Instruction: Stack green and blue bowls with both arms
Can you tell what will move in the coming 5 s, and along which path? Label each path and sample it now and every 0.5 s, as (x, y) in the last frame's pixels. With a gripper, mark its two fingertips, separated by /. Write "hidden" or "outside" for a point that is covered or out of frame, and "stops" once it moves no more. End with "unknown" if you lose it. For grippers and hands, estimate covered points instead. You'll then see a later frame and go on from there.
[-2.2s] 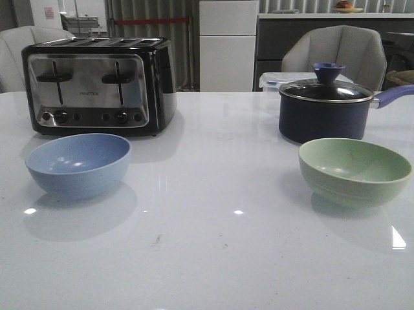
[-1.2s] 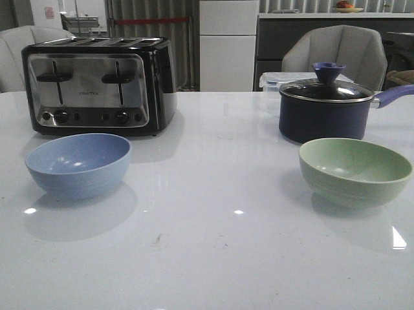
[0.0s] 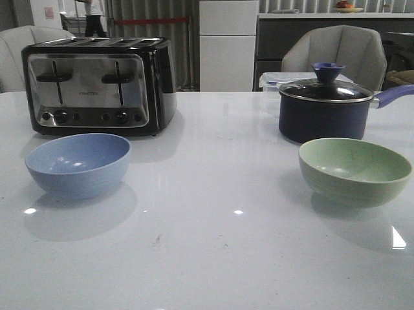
green bowl: (355, 172) (355, 172) (355, 172) (355, 172) (355, 172) (349, 161) (293, 147) (225, 158) (223, 178) (221, 197) (220, 205)
robot's right gripper: outside outside outside (404, 148)/outside (378, 174)/outside (388, 177)/(403, 178) (326, 125)/(340, 125) (249, 174)/(262, 173) (245, 195)/(273, 190) (290, 110)/(323, 105) outside

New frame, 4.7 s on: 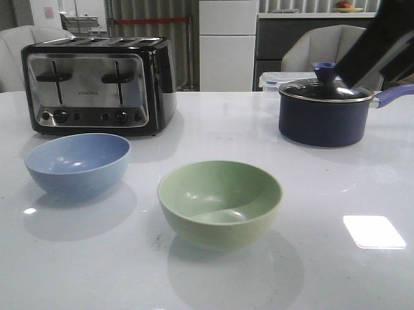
blue bowl: (78, 165) (78, 165) (78, 165) (78, 165) (79, 165) (79, 164) (83, 152) (153, 114) (199, 118) (210, 147) (221, 175)
robot's left gripper: outside outside outside outside (11, 145)/(49, 145) (34, 168)/(55, 168) (42, 159)/(50, 159) (110, 86)/(118, 87) (175, 131)/(183, 132) (185, 168)/(198, 172) (168, 123)/(195, 131)
robot's right gripper: (348, 83)/(384, 77) outside outside stops

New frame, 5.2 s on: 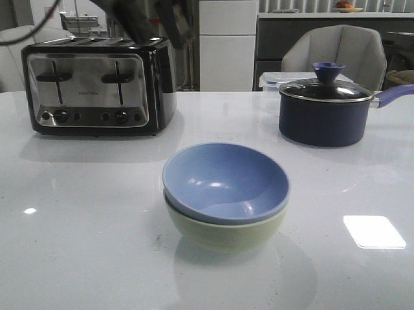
robot's left gripper: (149, 49)/(179, 53) outside outside outside outside outside outside outside outside outside outside

